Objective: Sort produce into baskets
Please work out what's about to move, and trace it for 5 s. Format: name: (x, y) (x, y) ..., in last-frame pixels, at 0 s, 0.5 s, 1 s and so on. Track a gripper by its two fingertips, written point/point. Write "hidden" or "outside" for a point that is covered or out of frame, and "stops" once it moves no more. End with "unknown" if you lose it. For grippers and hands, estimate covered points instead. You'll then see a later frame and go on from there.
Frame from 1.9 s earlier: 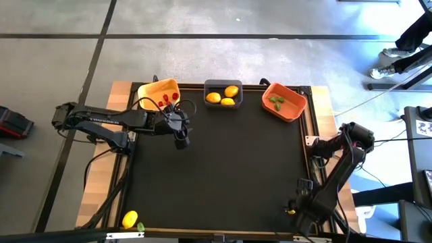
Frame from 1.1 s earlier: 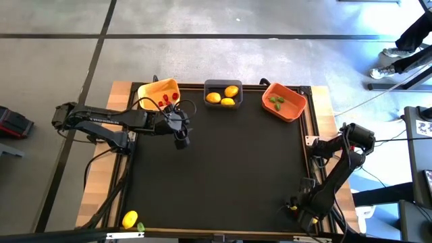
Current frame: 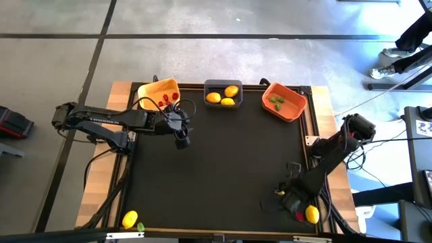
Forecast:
left gripper: (193, 129)/(190, 119) (193, 129)/(190, 119) (194, 129)/(190, 119) (194, 129)/(190, 119) (194, 129)/(190, 120) (194, 131)/(190, 121) (194, 132)/(190, 122) (193, 135)/(190, 125) (189, 158)/(187, 147) (188, 172)/(187, 159) (191, 174)/(191, 160)
right gripper: (283, 194)/(286, 190) (272, 169)/(274, 164) (270, 142)/(271, 137) (271, 119)/(272, 114) (272, 101)/(275, 97) (266, 108)/(269, 101) (260, 114)/(262, 106) (253, 125)/(255, 115) (241, 149)/(243, 141) (238, 155)/(239, 152) (238, 154)/(238, 153)

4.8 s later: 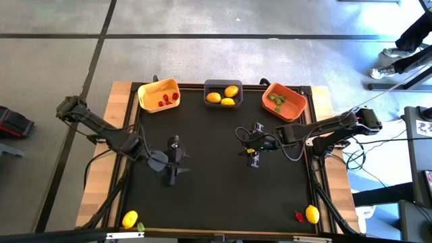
left gripper: (190, 170)/(190, 157) (193, 179)/(194, 166) (194, 185)/(196, 172) (188, 182)/(190, 165) (182, 185)/(184, 165) (165, 196)/(172, 175) (151, 208)/(165, 192) (140, 215)/(155, 202) (131, 221)/(145, 209) (126, 224)/(140, 211) (124, 224)/(136, 212)

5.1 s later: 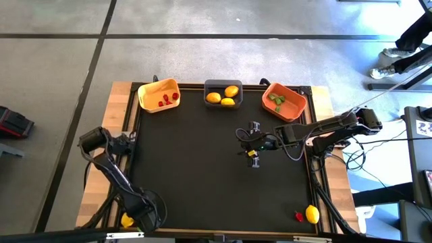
yellow lemon: (128, 219) (128, 220) (132, 219) (154, 192) (177, 165) (196, 139) (203, 117) (210, 96) (214, 85) (215, 88) (215, 90)
left gripper: (124, 224)/(136, 213) (126, 225)/(132, 215) (130, 223)/(136, 214) (153, 197)/(158, 187) (177, 170)/(180, 160) (197, 144)/(198, 134) (204, 122)/(203, 113) (212, 101)/(208, 92) (216, 89)/(211, 80) (217, 92)/(211, 82) (216, 100)/(211, 89)
right gripper: (237, 155)/(237, 153) (237, 155)/(237, 153) (237, 155)/(237, 153) (236, 154)/(236, 153) (235, 153)/(235, 152) (234, 151)/(234, 150) (234, 145)/(234, 144) (234, 139)/(234, 138) (234, 136)/(234, 134) (234, 136)/(234, 134) (239, 141)/(239, 138)

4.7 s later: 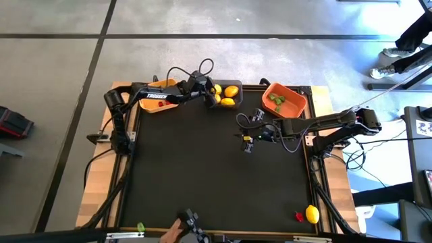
left gripper: (217, 94)/(211, 83) (215, 104)/(211, 93) (213, 115)/(210, 102) (213, 128)/(211, 114) (215, 139)/(214, 126) stops
right gripper: (234, 136)/(234, 134) (242, 145)/(242, 140) (250, 154)/(251, 145) (262, 167)/(265, 155) (277, 187)/(283, 171) (288, 203)/(294, 188) (293, 214)/(299, 202) (296, 219)/(300, 209) (297, 219)/(300, 212) (285, 205)/(288, 199) (271, 176)/(273, 170)

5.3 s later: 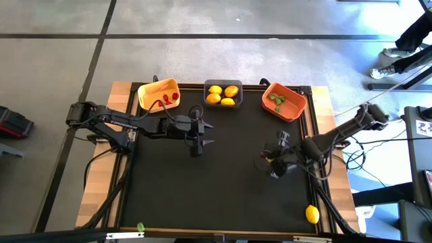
red strawberry: (265, 155) (250, 142) (237, 129) (231, 133) (225, 136) (221, 139) (221, 138) (221, 137) (218, 134) (206, 125) (187, 110)
left gripper: (215, 140)/(214, 127) (217, 139)/(216, 126) (221, 139)/(223, 123) (223, 143)/(224, 127) (225, 147)/(225, 132) (226, 149)/(226, 136) (225, 146)/(225, 135) (223, 142)/(223, 135) (220, 138)/(219, 132) (207, 128)/(206, 122) (185, 111)/(183, 106)
right gripper: (263, 158)/(265, 153) (249, 145)/(251, 140) (236, 132)/(237, 126) (230, 135)/(231, 130) (224, 139)/(225, 133) (221, 143)/(222, 137) (227, 146)/(229, 138) (234, 148)/(236, 139) (246, 152)/(249, 142) (254, 155)/(257, 145) (254, 155)/(257, 145)

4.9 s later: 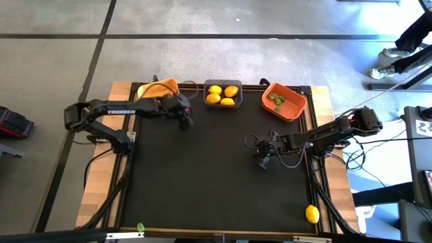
red strawberry: (187, 110) hidden hidden hidden hidden hidden (163, 101) stops
left gripper: (188, 113)/(186, 107) (173, 103)/(170, 99) (165, 101)/(162, 97) (165, 103)/(159, 97) (171, 103)/(163, 94) (185, 117)/(179, 107) (188, 137)/(187, 127) (191, 158)/(194, 147) (189, 185)/(194, 172) (174, 208)/(182, 195) (148, 220)/(161, 210)

